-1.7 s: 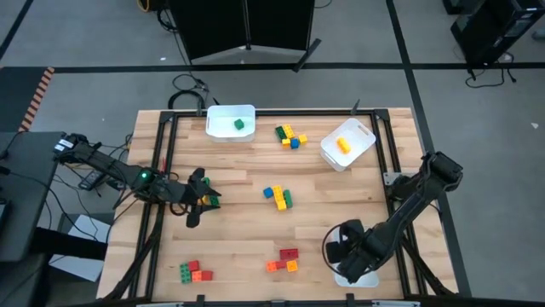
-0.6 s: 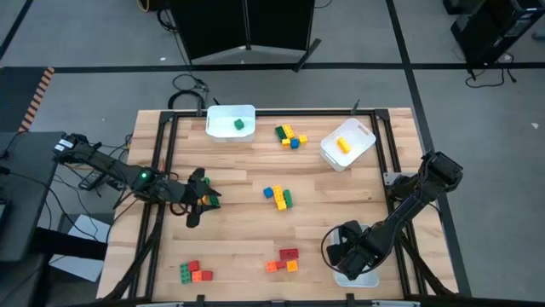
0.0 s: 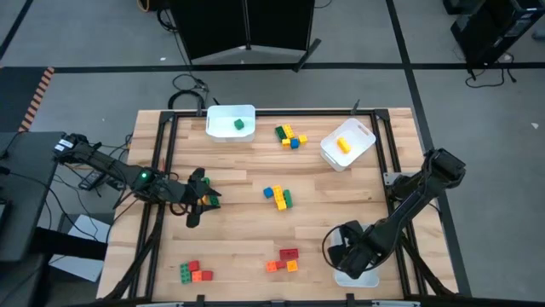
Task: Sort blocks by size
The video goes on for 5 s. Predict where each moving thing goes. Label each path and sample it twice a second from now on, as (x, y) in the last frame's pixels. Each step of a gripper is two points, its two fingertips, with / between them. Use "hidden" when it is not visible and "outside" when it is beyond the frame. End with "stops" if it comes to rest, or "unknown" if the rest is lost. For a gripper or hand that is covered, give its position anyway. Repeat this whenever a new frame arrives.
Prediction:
robot's left gripper: (222, 196)/(221, 207) (222, 194)/(221, 206) (224, 193)/(222, 205) (228, 191)/(226, 204) (226, 175)/(228, 187) (227, 163)/(231, 174) (231, 152)/(238, 160) (240, 147)/(247, 156) (238, 146)/(250, 162) (230, 155)/(244, 171) (203, 212)/(213, 231)
robot's right gripper: (345, 256)/(357, 253) (347, 252)/(358, 247) (348, 248)/(358, 243) (354, 238)/(355, 237) (347, 193)/(347, 193) (328, 175)/(328, 175) (319, 184)/(319, 183) (317, 181)/(318, 181) (317, 175)/(317, 175) stops

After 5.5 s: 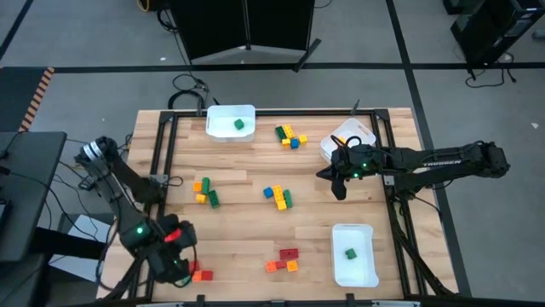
wide green block: (186, 273) hidden hidden hidden hidden hidden hidden hidden hidden hidden (338, 134)
robot's left gripper: (186, 240)/(190, 263) (180, 267)/(182, 291) (183, 261)/(186, 283) (186, 261)/(188, 283) (182, 263)/(184, 282) (173, 254)/(176, 273) (197, 205)/(206, 221) (237, 167)/(245, 183) (275, 127)/(282, 144) (317, 113)/(319, 131) (339, 128)/(339, 144)
robot's right gripper: (316, 175)/(316, 175) (316, 175)/(316, 175) (316, 175)/(316, 175) (316, 175)/(316, 175) (316, 175)/(316, 175) (316, 175)/(316, 175) (315, 179)/(316, 179) (316, 185)/(316, 185) (320, 195)/(320, 195) (319, 192)/(320, 192) (320, 196)/(320, 196)

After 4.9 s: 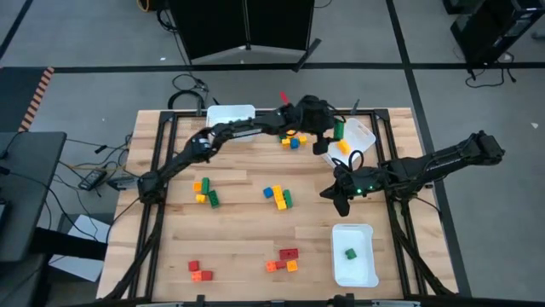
wide green block: (338, 130) (337, 139) (336, 146) (333, 155) stops
robot's left gripper: (338, 123)/(339, 139) (338, 137)/(338, 152) (338, 132)/(339, 150) (337, 132)/(338, 148) (332, 121)/(333, 129) (307, 124)/(307, 124) (290, 132)/(290, 132) (251, 156)/(251, 156) (237, 173)/(238, 174) (236, 172)/(236, 172) (232, 176)/(232, 177)
robot's right gripper: (320, 195)/(320, 195) (321, 196)/(321, 196) (321, 196)/(321, 196) (321, 197)/(322, 196) (321, 197)/(322, 196) (322, 195)/(322, 195) (322, 195)/(322, 194) (320, 194)/(321, 192) (317, 190)/(317, 189) (316, 182)/(316, 182) (299, 182)/(299, 181)

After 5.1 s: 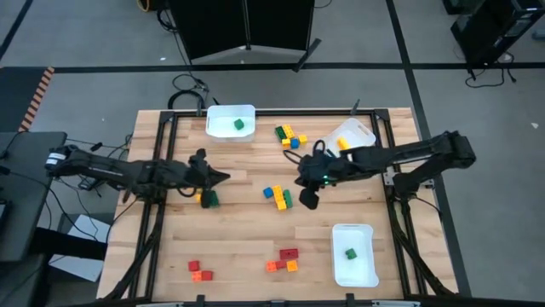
long green block: (288, 198) (288, 198) (288, 198) (288, 198) (295, 199) (303, 202) (308, 203) (312, 205) (313, 206) (314, 206) (318, 206)
robot's right gripper: (295, 183)/(295, 181) (284, 184)/(287, 180) (281, 183)/(287, 177) (285, 185)/(293, 181) (284, 196)/(293, 192) (287, 196)/(294, 191) (289, 197)/(296, 191) (289, 198)/(299, 190) (300, 210)/(304, 198) (311, 210)/(310, 197) (315, 213)/(315, 202)

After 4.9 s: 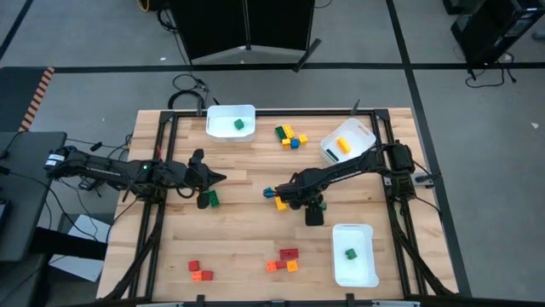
long green block: (318, 206) (318, 206) hidden hidden hidden (352, 129) (354, 143) stops
robot's right gripper: (315, 213)/(314, 202) (314, 210)/(314, 205) (310, 203)/(311, 198) (305, 172)/(308, 167) (324, 128)/(328, 126) (351, 127)/(355, 125) (349, 142)/(354, 140) (348, 144)/(355, 141) (346, 143)/(356, 140) (345, 134)/(360, 129) (341, 131)/(357, 127)

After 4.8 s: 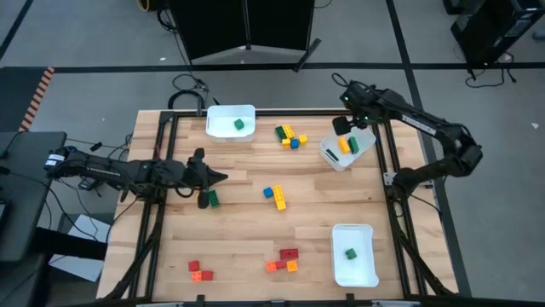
robot's left gripper: (228, 176)/(228, 177) (229, 171)/(229, 174) (228, 168)/(229, 176) (229, 164)/(230, 173) (232, 164)/(234, 173) (233, 162)/(235, 171) (233, 160)/(236, 172) (234, 166)/(236, 179) (234, 168)/(237, 181) (248, 186)/(251, 200) (268, 224)/(270, 239)
robot's right gripper: (344, 128)/(359, 123) (332, 146)/(347, 142) (321, 176)/(335, 169) (320, 194)/(333, 185) (319, 193)/(330, 183) (317, 194)/(327, 184) (315, 194)/(326, 184) (315, 194)/(325, 184) (315, 195)/(325, 185) (317, 199)/(325, 188) (320, 203)/(327, 192)

